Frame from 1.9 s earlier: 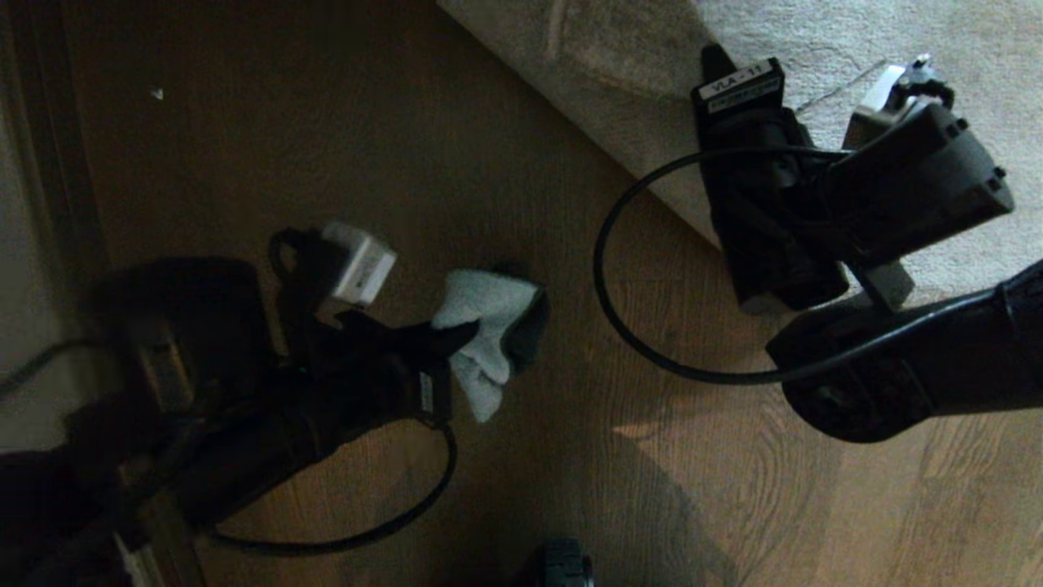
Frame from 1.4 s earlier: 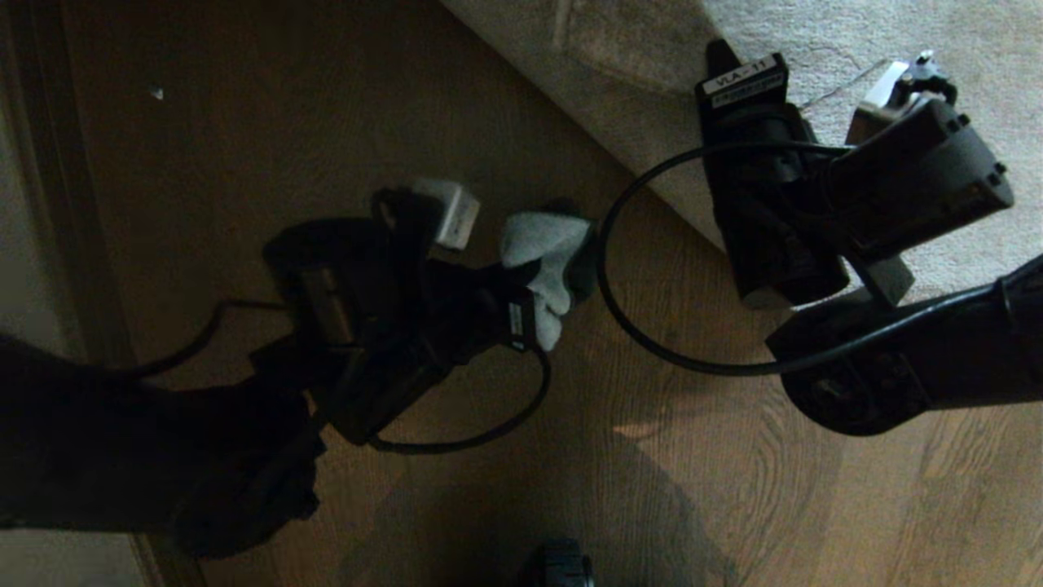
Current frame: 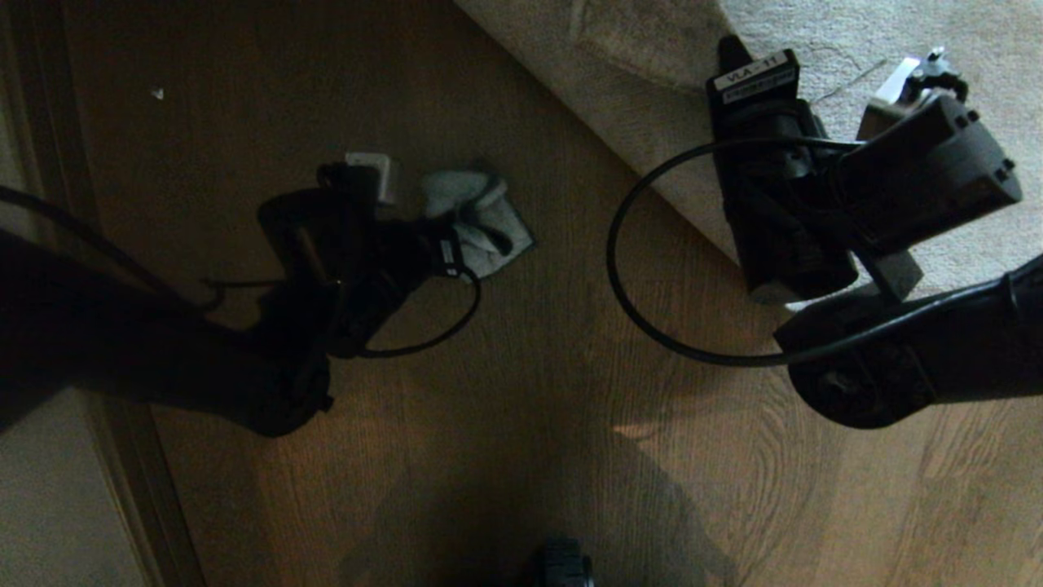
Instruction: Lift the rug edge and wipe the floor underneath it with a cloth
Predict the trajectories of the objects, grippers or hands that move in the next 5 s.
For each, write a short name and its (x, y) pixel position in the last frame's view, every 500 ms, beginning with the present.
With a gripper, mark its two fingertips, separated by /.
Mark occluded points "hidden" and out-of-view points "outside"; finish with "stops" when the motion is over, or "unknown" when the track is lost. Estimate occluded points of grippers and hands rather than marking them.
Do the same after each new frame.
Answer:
light blue-green cloth: (476, 222) (491, 254) (505, 285) (516, 291) (520, 245) (453, 225) (409, 230) (457, 271) (501, 283) (536, 220) (494, 184)
robot's left gripper: (447, 212)/(449, 212) (415, 225)/(417, 225) (484, 303)/(486, 304) (515, 279)/(518, 280) (507, 239)/(510, 239) (418, 209)/(421, 209) (381, 238)/(384, 238) (416, 338)/(418, 339) (507, 285)/(510, 286) (553, 220)/(556, 221) (462, 176)/(464, 176)

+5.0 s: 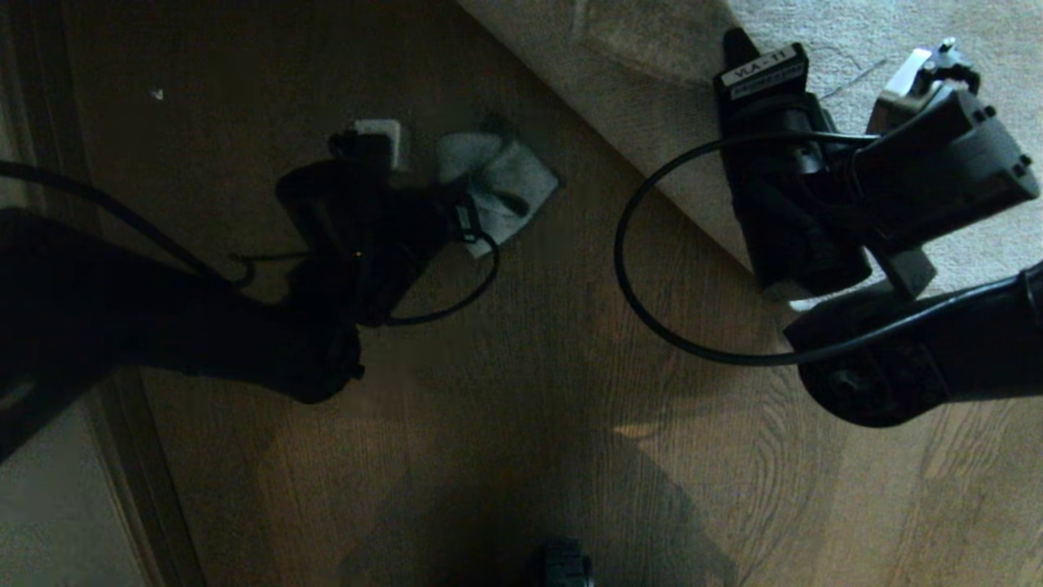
light blue-green cloth: (494, 184) (413, 140) (394, 189) (479, 234) (564, 278) (587, 258) (533, 193) (485, 226) (444, 297) (403, 367) (420, 396)
robot's left gripper: (462, 176)/(464, 176) (377, 125)/(380, 124) (381, 189)/(384, 189) (440, 334)/(443, 335) (541, 318)/(544, 319) (587, 266)/(590, 267) (512, 179)/(514, 179) (416, 134)/(419, 134) (365, 206)/(368, 206) (374, 364)/(377, 365) (401, 401)/(404, 402)
robot's right gripper: (720, 53)/(722, 66) (721, 51)/(723, 64) (717, 51)/(719, 65) (722, 48)/(723, 63) (725, 47)/(726, 61) (725, 47)/(727, 62) (725, 47)/(727, 61) (726, 45)/(728, 59) (733, 38)/(734, 53) (739, 36)/(740, 52) (741, 40)/(742, 55)

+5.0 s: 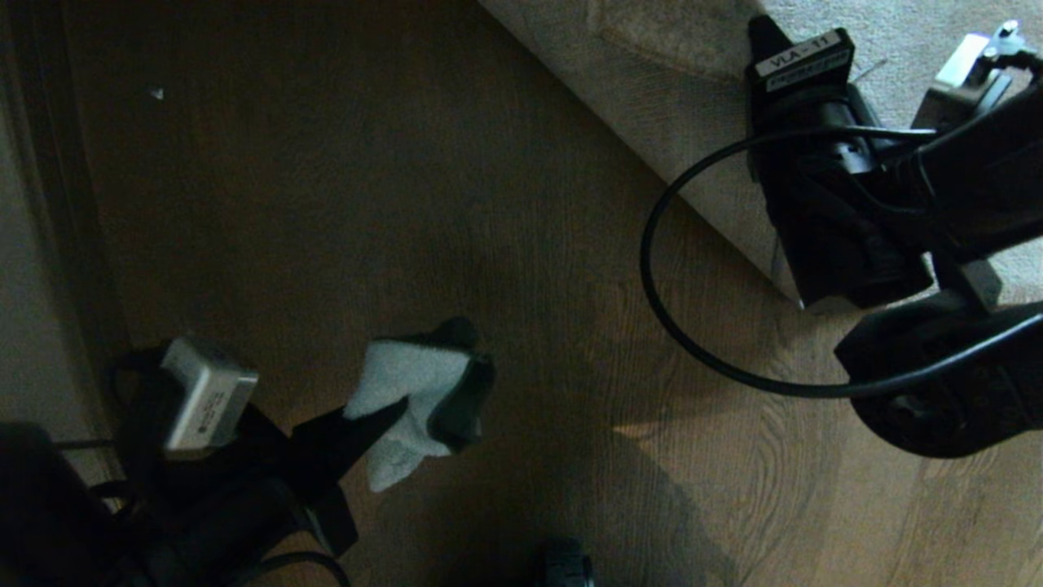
light blue-green cloth: (420, 396) (501, 358) (575, 303) (578, 238) (507, 175) (493, 232) (487, 307) (485, 373) (523, 323) (561, 272) (492, 221)
robot's left gripper: (401, 401)/(404, 402) (481, 362)/(484, 364) (556, 306)/(559, 307) (566, 242)/(569, 242) (481, 167)/(483, 167) (413, 133)/(416, 133) (407, 272)/(410, 273) (468, 377)/(470, 379) (510, 349)/(513, 351) (546, 277)/(549, 278) (474, 213)/(477, 213)

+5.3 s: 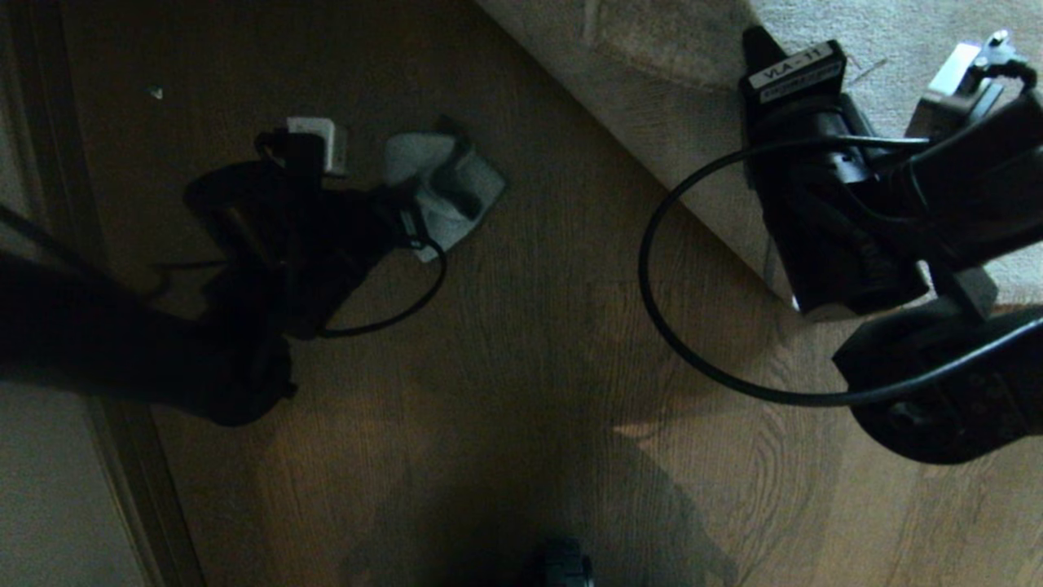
light blue-green cloth: (442, 187) (361, 210) (264, 300) (202, 392) (166, 475) (130, 557) stops
light grey rug: (813, 127) (813, 127) (814, 127) (814, 127) (814, 127) (813, 127) (812, 128) (812, 130) (810, 132) (801, 133) (792, 135)
robot's left gripper: (412, 178)/(415, 178) (347, 193)/(350, 193) (247, 299)/(251, 299) (131, 396)/(136, 395) (35, 534)/(41, 533) outside outside stops
robot's right gripper: (734, 55)/(735, 69) (736, 53)/(737, 67) (742, 46)/(743, 61) (741, 47)/(742, 62) (732, 55)/(733, 70) (732, 55)/(733, 70) (733, 54)/(735, 68) (727, 87)/(730, 99) (724, 119)/(728, 130) (707, 152)/(713, 162) (699, 159)/(705, 167)

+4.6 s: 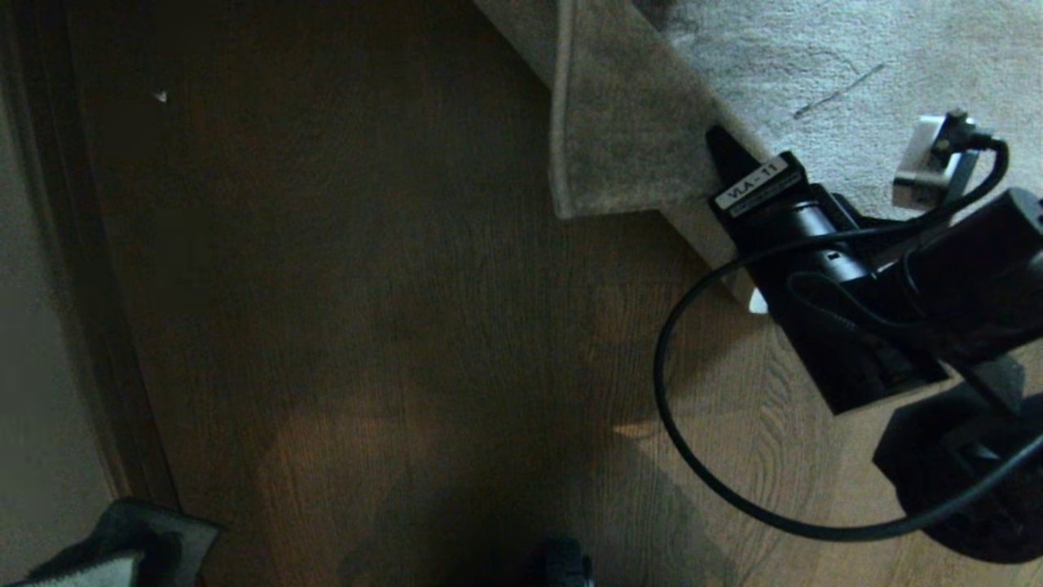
light grey rug: (799, 134) (790, 135) (781, 137) (767, 140) (741, 146) (720, 152) stops
robot's right gripper: (706, 155)/(712, 164) (696, 162)/(702, 170) (682, 160)/(702, 183) (646, 177)/(679, 215) (577, 186)/(614, 239) (509, 228)/(556, 281) (457, 301)/(518, 336) (468, 341)/(507, 358) (511, 362)/(513, 363) (549, 343)/(550, 344) (615, 324)/(616, 325)

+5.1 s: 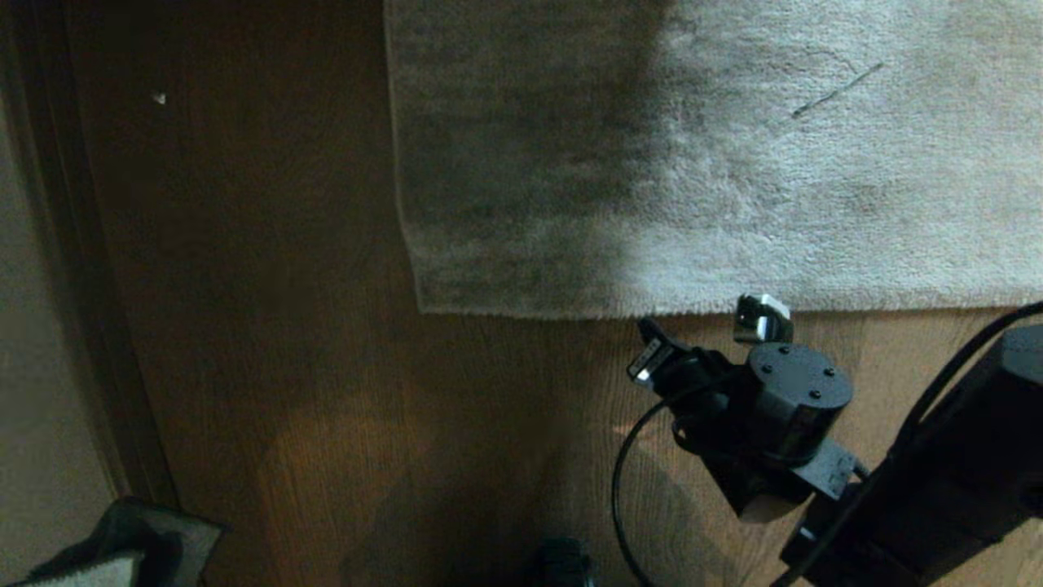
robot's right gripper: (622, 323)/(623, 324) (616, 293)/(617, 294) (594, 283)/(595, 284) (577, 287)/(578, 287) (576, 293)/(577, 294) (577, 305)/(579, 306) (585, 320)/(586, 321) (639, 318)/(641, 319) (802, 356)/(803, 357) (988, 337)/(990, 338) outside

